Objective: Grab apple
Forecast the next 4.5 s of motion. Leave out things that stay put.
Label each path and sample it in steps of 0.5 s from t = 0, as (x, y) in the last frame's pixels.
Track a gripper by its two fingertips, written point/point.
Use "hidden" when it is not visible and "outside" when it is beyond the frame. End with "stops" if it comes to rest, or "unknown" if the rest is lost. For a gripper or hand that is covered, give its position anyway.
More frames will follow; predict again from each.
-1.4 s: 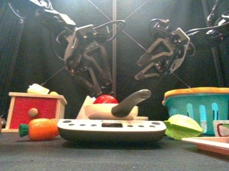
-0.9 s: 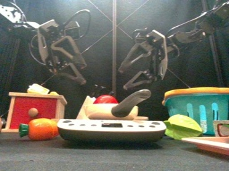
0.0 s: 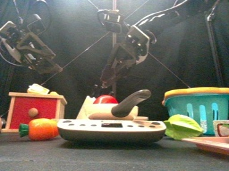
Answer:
red toy apple: (106, 106) (106, 106) (106, 106) (106, 106) (106, 106) (106, 106) (107, 106) (106, 106) (102, 98) (93, 87)
left gripper: (54, 56)/(61, 70) (53, 57)/(60, 71) (51, 58)/(58, 73) (51, 59)/(57, 73) (51, 60)/(57, 74) (52, 61)/(57, 75) (52, 62)/(57, 76) (51, 63)/(57, 76) (51, 63)/(56, 76) (48, 59)/(54, 73)
right gripper: (102, 80)/(104, 87) (102, 82)/(110, 84) (100, 86)/(110, 89) (100, 93)/(110, 95) (101, 95)/(112, 98) (101, 100)/(111, 103) (101, 105)/(111, 108) (101, 107)/(110, 110) (99, 98)/(105, 101) (91, 86)/(94, 86)

